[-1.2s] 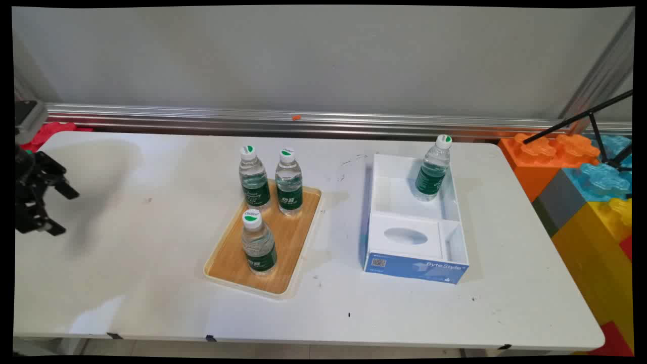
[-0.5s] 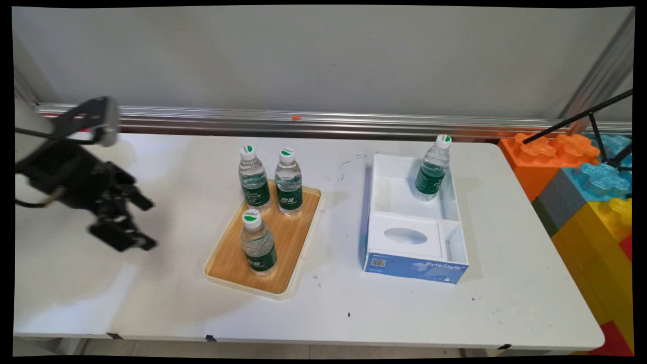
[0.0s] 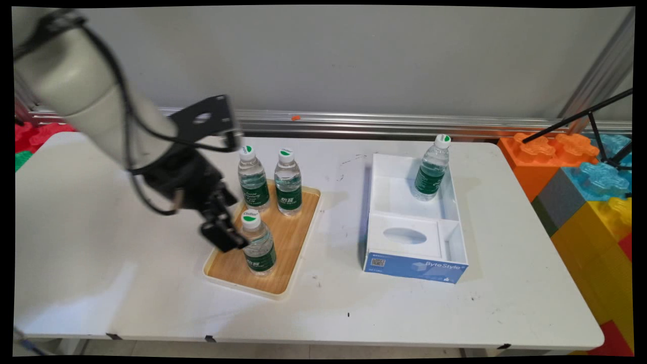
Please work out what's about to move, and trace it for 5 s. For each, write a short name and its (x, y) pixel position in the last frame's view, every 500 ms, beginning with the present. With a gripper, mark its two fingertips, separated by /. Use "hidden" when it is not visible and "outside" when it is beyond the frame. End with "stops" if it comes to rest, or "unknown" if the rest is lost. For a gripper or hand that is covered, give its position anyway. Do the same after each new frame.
water bottle with green label: (432, 170) (432, 170) (432, 170) (432, 170) (432, 170) (432, 170) (431, 170) (431, 170) (434, 153) (424, 126) (384, 104)
black two-finger gripper: (246, 244)/(235, 202) (311, 195)/(301, 163) (377, 146)/(367, 124) (419, 149)/(408, 127) (439, 166)/(428, 144) (445, 175)/(434, 153) (445, 177)/(435, 156) (446, 177)/(436, 158) (453, 159)/(443, 141) (446, 130)/(436, 112) (405, 107)/(395, 87)

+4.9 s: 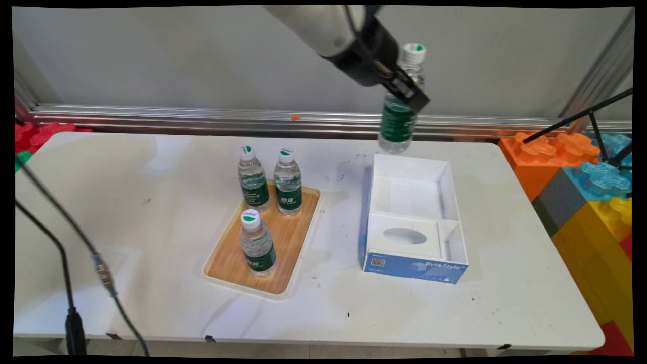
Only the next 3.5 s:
water bottle with green label: (401, 102) (335, 110) (268, 118) (250, 146) (232, 174) (221, 198) (226, 211) (231, 222)
black two-finger gripper: (424, 105)/(413, 87) (352, 113)/(345, 88) (281, 121)/(276, 90) (260, 151)/(260, 122) (239, 181)/(245, 154) (226, 207)/(236, 180) (229, 224)/(241, 194) (231, 238)/(246, 204)

